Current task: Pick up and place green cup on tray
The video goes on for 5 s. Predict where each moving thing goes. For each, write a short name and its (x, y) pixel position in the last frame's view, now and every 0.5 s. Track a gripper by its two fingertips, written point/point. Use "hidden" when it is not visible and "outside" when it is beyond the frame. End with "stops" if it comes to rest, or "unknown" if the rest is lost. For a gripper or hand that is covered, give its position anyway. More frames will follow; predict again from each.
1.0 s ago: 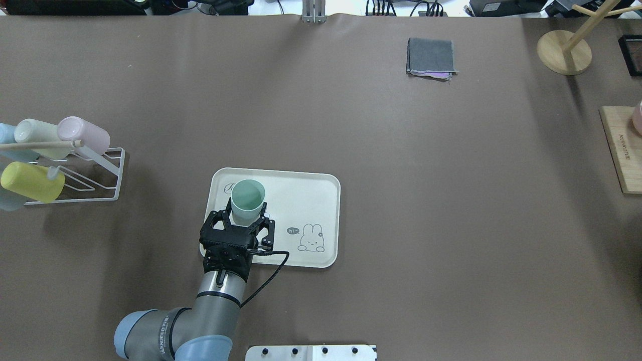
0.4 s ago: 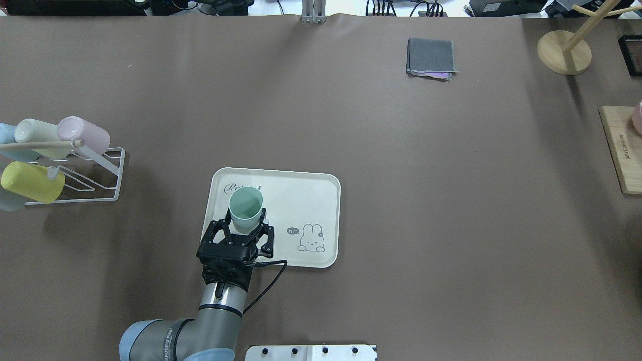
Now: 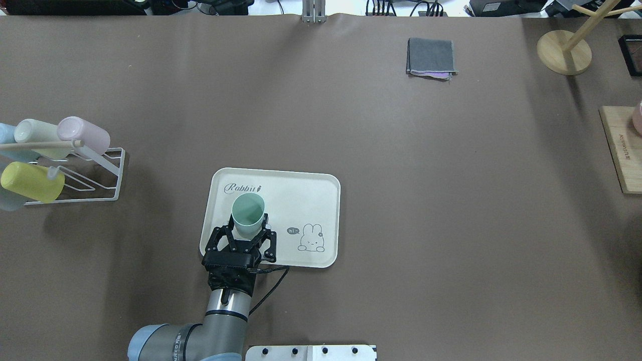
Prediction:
green cup: (248, 214) (249, 215) (250, 218) (251, 222) (252, 225) stops
robot's left gripper: (237, 213)/(265, 216) (238, 213)/(266, 216) (239, 217)/(268, 219) (241, 221)/(270, 224) (243, 223)/(271, 225) (244, 225)/(272, 228) (243, 227)/(273, 230) (240, 228)/(278, 232) (236, 225)/(275, 231) (235, 222)/(275, 230) (217, 212)/(257, 223)

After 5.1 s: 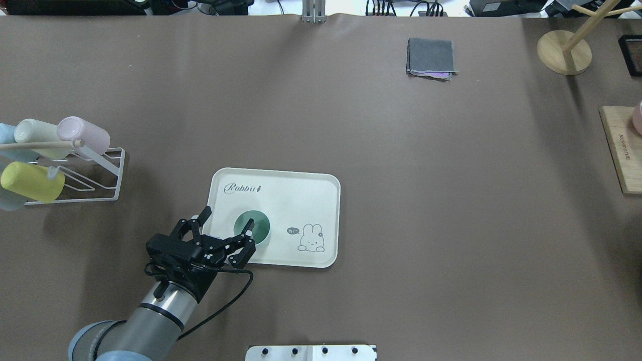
robot's left gripper: (213, 209)/(253, 221) (194, 183)/(231, 196) (173, 151)/(208, 163) (148, 108)/(183, 120) (92, 59)/(130, 69) (8, 46)/(50, 51) outside outside outside outside outside

